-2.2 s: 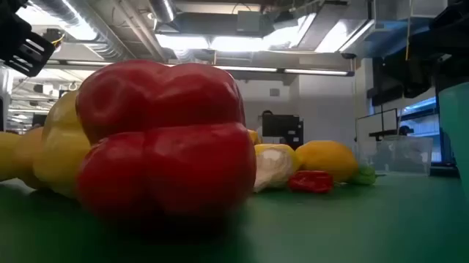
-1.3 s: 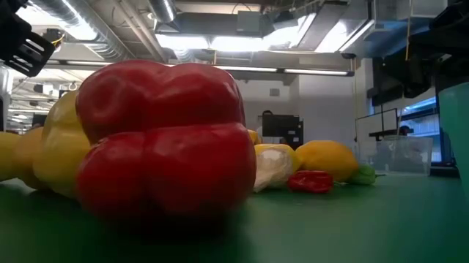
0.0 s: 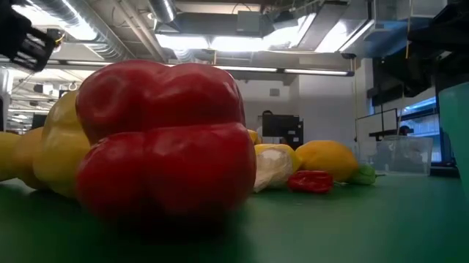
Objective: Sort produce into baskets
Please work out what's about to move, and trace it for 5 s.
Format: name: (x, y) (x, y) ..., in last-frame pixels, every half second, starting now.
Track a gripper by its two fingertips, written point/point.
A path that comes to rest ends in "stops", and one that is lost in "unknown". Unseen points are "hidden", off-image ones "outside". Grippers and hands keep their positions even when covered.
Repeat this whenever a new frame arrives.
left gripper: outside outside outside outside outside outside outside outside (150, 123)/(183, 119) (147, 139)/(180, 136) (145, 145)/(178, 141)
right gripper: (379, 62)/(405, 37) (373, 51)/(383, 15) (379, 31)/(395, 0) (378, 35)/(392, 0) (377, 36)/(389, 1) (377, 33)/(390, 0) (377, 32)/(390, 0) (376, 34)/(389, 0) (376, 36)/(388, 1) stops

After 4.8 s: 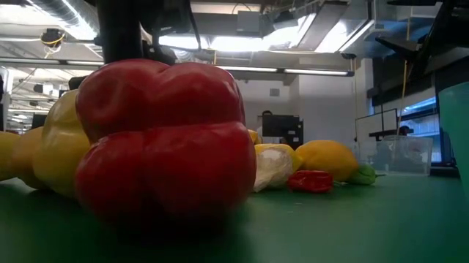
left gripper: (147, 142)/(180, 139) (136, 147)/(170, 143) (121, 150)/(158, 148) (117, 161)/(150, 157) (121, 161)/(143, 159) (142, 140)/(162, 137) (150, 127)/(169, 123) (150, 129)/(168, 125) (147, 137)/(168, 133) (147, 133)/(177, 126) (160, 116)/(188, 108)

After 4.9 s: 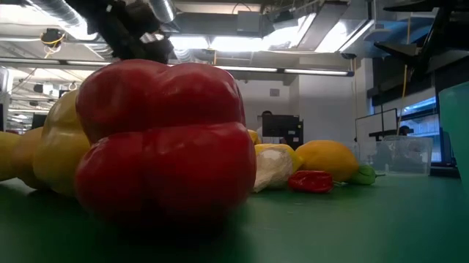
left gripper: (161, 113)/(189, 104) (156, 128)/(186, 120) (151, 143)/(182, 136) (141, 159)/(172, 152) (144, 163)/(165, 158) (144, 151)/(163, 147) (149, 129)/(168, 124) (147, 136)/(166, 131) (142, 146)/(170, 140) (147, 134)/(177, 126) (151, 124)/(184, 117)

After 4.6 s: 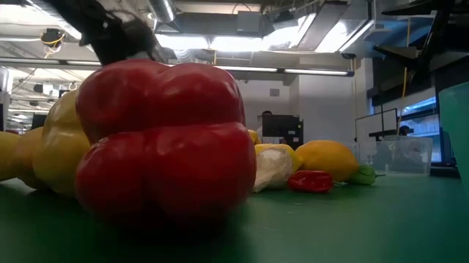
left gripper: (148, 130)/(179, 123) (152, 122)/(185, 115) (157, 115)/(191, 107) (162, 122)/(197, 112) (185, 103)/(215, 91) (214, 74)/(232, 64) (176, 123)/(210, 112) (158, 153)/(196, 142) (155, 151)/(191, 141) (164, 130)/(191, 122) (166, 121)/(188, 113)
right gripper: (372, 48)/(380, 13) (372, 49)/(380, 14) (372, 50)/(380, 16) (372, 50)/(380, 16) (372, 51)/(380, 16) (372, 51)/(379, 17) (372, 52)/(379, 18) (372, 53)/(378, 19) (372, 54)/(378, 20) stops

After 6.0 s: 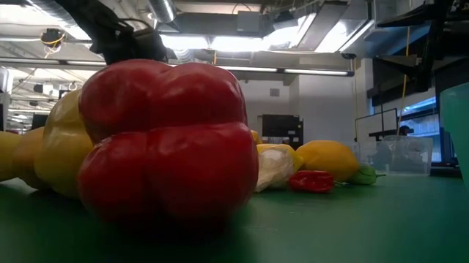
left gripper: (154, 139)/(174, 133) (152, 143)/(172, 138) (150, 146)/(171, 140) (150, 146)/(171, 140) (147, 147)/(174, 140) (150, 139)/(180, 129) (174, 102)/(198, 80) (222, 63)/(226, 32) (265, 76)/(266, 45) (273, 114)/(286, 92) (259, 158)/(288, 150)
right gripper: (372, 59)/(376, 26) (372, 59)/(376, 26) (372, 59)/(376, 26) (372, 59)/(376, 26) (372, 59)/(376, 26) (372, 61)/(376, 27) (372, 61)/(376, 28) (372, 62)/(375, 29) (372, 64)/(375, 31) (372, 67)/(374, 34) (372, 69)/(373, 37)

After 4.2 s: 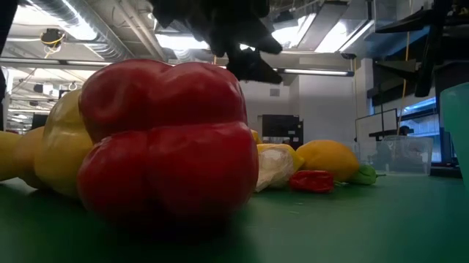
small yellow lemon: (276, 162) (276, 162) (277, 162) (277, 162) (274, 156) (276, 134) hidden hidden hidden hidden hidden
white garlic bulb: (272, 169) (272, 169) (270, 169) (265, 170) (259, 175) stops
large orange-yellow lemon: (325, 161) (325, 161) (325, 161) (325, 161) (328, 162) (338, 162) stops
left gripper: (282, 81)/(282, 50) (266, 135)/(288, 120) (255, 161)/(285, 152) (250, 168)/(275, 160) (258, 170)/(264, 162) (268, 145)/(262, 135) (218, 134)/(222, 127) (168, 123)/(182, 119) (139, 135)/(158, 131) (132, 140)/(161, 136) (134, 134)/(165, 129)
right gripper: (372, 65)/(374, 31) (372, 68)/(373, 36) (372, 69)/(373, 37) (372, 69)/(373, 37) (372, 69)/(373, 37) (372, 70)/(373, 38) (372, 71)/(373, 39) (372, 72)/(372, 41) (372, 73)/(372, 42) (371, 75)/(372, 45) (371, 78)/(372, 49)

